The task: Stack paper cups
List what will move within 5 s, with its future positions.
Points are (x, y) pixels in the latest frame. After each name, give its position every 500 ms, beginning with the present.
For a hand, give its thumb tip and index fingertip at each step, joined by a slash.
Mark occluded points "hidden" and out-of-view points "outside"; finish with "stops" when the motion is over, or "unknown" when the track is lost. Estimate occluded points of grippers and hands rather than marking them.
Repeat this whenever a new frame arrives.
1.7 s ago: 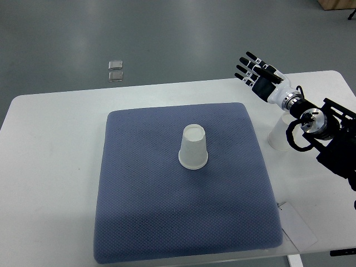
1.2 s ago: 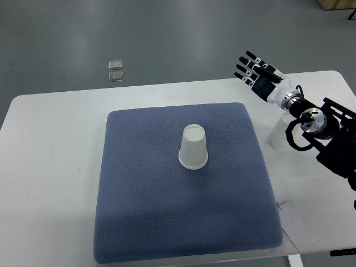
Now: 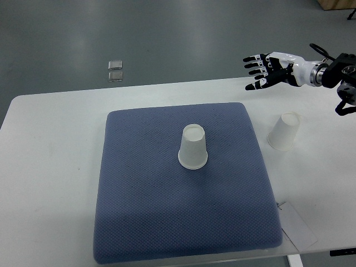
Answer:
white paper cup: (284, 132) (284, 132) (284, 132) (284, 132) (284, 132) (284, 132) (284, 132) (284, 132) (284, 131) (288, 121) (296, 103)
black and white robot hand: (246, 88)/(244, 60) (267, 99)/(257, 73) (289, 109)/(270, 87) (305, 118)/(281, 98) (303, 125)/(281, 103) (302, 132)/(282, 109) (300, 134)/(282, 111) (298, 135)/(281, 113) (296, 132)/(283, 113) (301, 122)/(288, 102) (311, 103)/(296, 82)

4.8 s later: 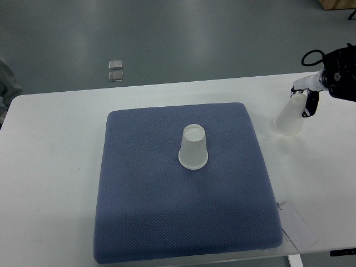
white paper cup: (291, 115) (305, 83) (319, 52) (300, 47) (267, 57) (227, 78) (186, 99) (180, 108) (183, 114) (188, 119) (191, 120)
black and white robot hand: (304, 116)/(291, 96) (320, 83)/(304, 62) (336, 51)/(316, 28) (317, 45)/(296, 23) (284, 55)/(263, 32) (242, 75)/(220, 52) (200, 95)/(177, 71) (194, 106)/(172, 81) (197, 112)/(176, 88) (201, 117)/(181, 93) (204, 118)/(184, 94)

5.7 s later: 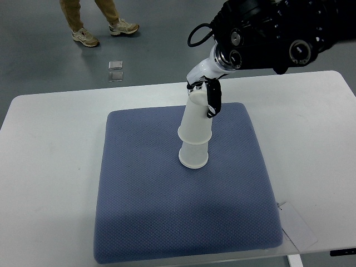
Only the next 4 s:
white paper cup: (196, 118) (196, 117) (194, 117) (198, 121) (196, 136) (194, 145) stops
black and white robot hand: (209, 116)/(189, 93) (210, 115)/(190, 91) (207, 116)/(187, 92) (211, 120)/(190, 97) (213, 122)/(191, 102) (209, 108)/(188, 86) (198, 64)/(190, 39) (213, 44)/(212, 24) (240, 54)/(235, 39)

